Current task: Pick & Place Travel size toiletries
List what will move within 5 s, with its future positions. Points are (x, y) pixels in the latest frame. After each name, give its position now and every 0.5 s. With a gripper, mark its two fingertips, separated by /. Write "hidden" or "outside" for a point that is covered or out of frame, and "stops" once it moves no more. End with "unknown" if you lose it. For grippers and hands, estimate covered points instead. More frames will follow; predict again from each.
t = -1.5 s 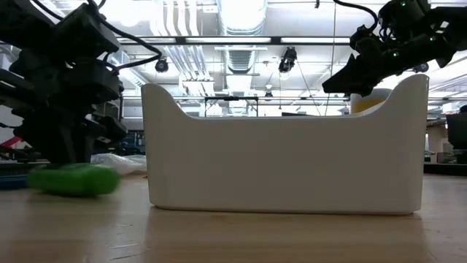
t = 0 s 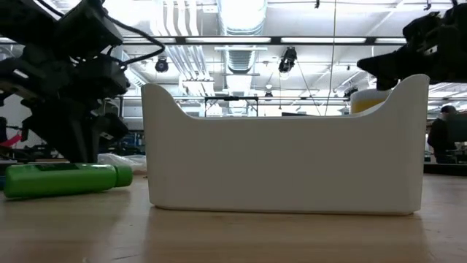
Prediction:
robot's left gripper: (92, 166)/(85, 164) (108, 144)/(101, 141) (125, 108)/(119, 102) (108, 89)/(100, 81) (101, 87)/(92, 82) (118, 116)/(112, 114) (140, 120)/(136, 117) (109, 145)/(94, 133) (125, 123)/(77, 119) (122, 119)/(76, 135) (90, 129)/(54, 151)
robot's right gripper: (358, 64)/(357, 65) (358, 72)/(358, 72) stops

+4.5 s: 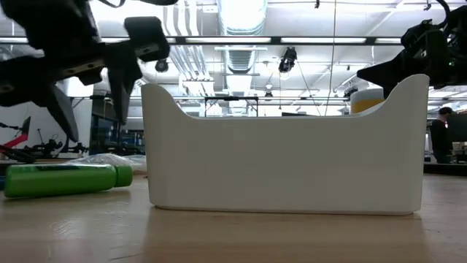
green travel bottle: (67, 180) (67, 180) (67, 180) (73, 181) (100, 182) (107, 182) (105, 181) (107, 172) (122, 135) (148, 91) (177, 74)
robot's left gripper: (122, 119)/(76, 135) (90, 129)/(54, 151) (72, 128)/(42, 154) (81, 159)/(54, 186) (121, 163)/(75, 195) (135, 172)/(84, 194) (123, 180)/(78, 193) (123, 179)/(86, 187) (135, 135)/(111, 140) (161, 91)/(152, 89) (183, 75)/(179, 71)

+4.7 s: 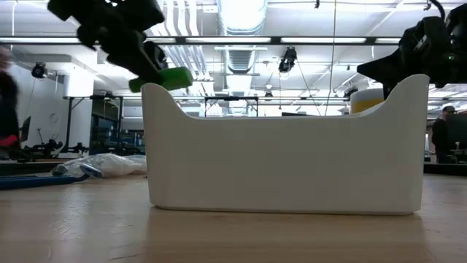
green travel bottle: (162, 80) (186, 70) (209, 56) (224, 31) (231, 28) (238, 26) (241, 24) (254, 29) (273, 32) (287, 35) (283, 29)
robot's left gripper: (170, 84)/(164, 81) (192, 74)/(189, 70) (216, 67)/(214, 61) (229, 36)/(229, 27) (231, 39)/(233, 28) (242, 38)/(245, 25) (244, 35)/(247, 21) (245, 32)/(248, 16) (235, 25)/(237, 13) (241, 28)/(243, 21) (244, 35)/(247, 26)
robot's right gripper: (357, 70)/(357, 70) (354, 59)/(354, 59) (328, 48)/(328, 48) (291, 44)/(289, 47) (277, 19)/(265, 23) (259, 26)/(251, 29) (257, 25)/(252, 27) (264, 31)/(260, 32) (285, 24)/(282, 27) (298, 34)/(295, 38) (293, 29)/(289, 34)

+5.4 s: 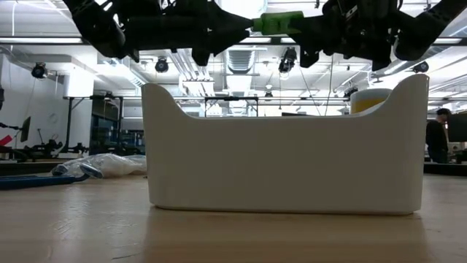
robot's left gripper: (249, 37)/(253, 28) (247, 39)/(250, 29) (248, 36)/(251, 26) (250, 32)/(251, 20) (256, 30)/(259, 18) (257, 33)/(260, 22) (260, 34)/(263, 28) (261, 30)/(263, 25) (259, 31)/(264, 19) (260, 31)/(264, 21) (261, 28)/(264, 21)

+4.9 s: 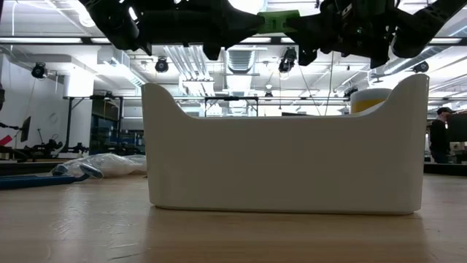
green travel bottle: (274, 22) (273, 38) (272, 53) (250, 74) (238, 85) hidden hidden hidden hidden hidden hidden
robot's left gripper: (261, 28)/(263, 22) (261, 28)/(264, 22) (258, 49)/(261, 44) (240, 72)/(244, 69) (224, 82)/(227, 80) (227, 94)/(231, 92) (231, 113)/(235, 112) (218, 131)/(221, 131) (217, 134)/(220, 134) (215, 140)/(218, 140) (214, 140)/(219, 140)
robot's right gripper: (286, 23)/(283, 28) (288, 23)/(281, 32) (298, 45)/(288, 61) (308, 69)/(299, 82) (311, 78)/(303, 88) (312, 80)/(304, 89) (313, 80)/(304, 90) (314, 84)/(306, 93) stops

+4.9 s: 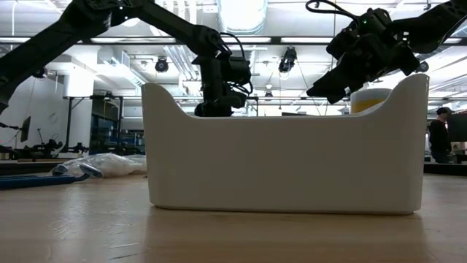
robot's left gripper: (214, 140)/(219, 140) (215, 129)/(220, 129) (214, 104)/(218, 103) (177, 92)/(180, 87) (166, 88)/(165, 82) (165, 109)/(155, 106) (180, 149)/(172, 154) (182, 167)/(172, 172) (181, 177)/(172, 183) (179, 175)/(177, 177) (171, 135)/(169, 135)
robot's right gripper: (314, 85)/(307, 92) (314, 86)/(307, 93) (313, 87)/(308, 92) (313, 85)/(308, 89) (327, 81)/(324, 82) (341, 79)/(340, 80) (342, 82)/(339, 84) (343, 82)/(338, 85) (342, 85)/(339, 86) (342, 85)/(340, 86) (333, 80)/(330, 85)

